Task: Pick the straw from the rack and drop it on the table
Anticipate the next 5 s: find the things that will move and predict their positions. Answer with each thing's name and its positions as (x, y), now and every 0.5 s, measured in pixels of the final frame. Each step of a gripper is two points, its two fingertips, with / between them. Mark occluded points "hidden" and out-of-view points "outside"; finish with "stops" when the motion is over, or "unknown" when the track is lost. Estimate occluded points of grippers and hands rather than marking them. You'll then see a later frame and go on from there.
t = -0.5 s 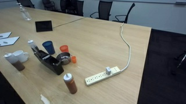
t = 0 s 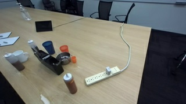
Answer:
gripper: outside outside outside outside (15, 59)/(3, 57) (26, 55)/(15, 55) (34, 52)/(23, 54) (38, 47)/(28, 50) (39, 46)/(29, 49) (41, 48)/(33, 50) (40, 50)/(37, 51)

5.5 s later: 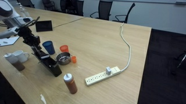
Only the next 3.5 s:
clear straw: (40, 54) (41, 53) (42, 50) (41, 44) (43, 40) (57, 45) (64, 48) (64, 48)
small white utensil: (45, 57) (46, 55) (49, 53) stops
gripper: (40, 49)/(39, 49) (42, 47)/(41, 47) (44, 43)/(43, 43) (43, 35)/(43, 36) (37, 24)/(36, 24) (29, 16)/(27, 16) (27, 19)/(23, 19) (27, 20)/(23, 19)

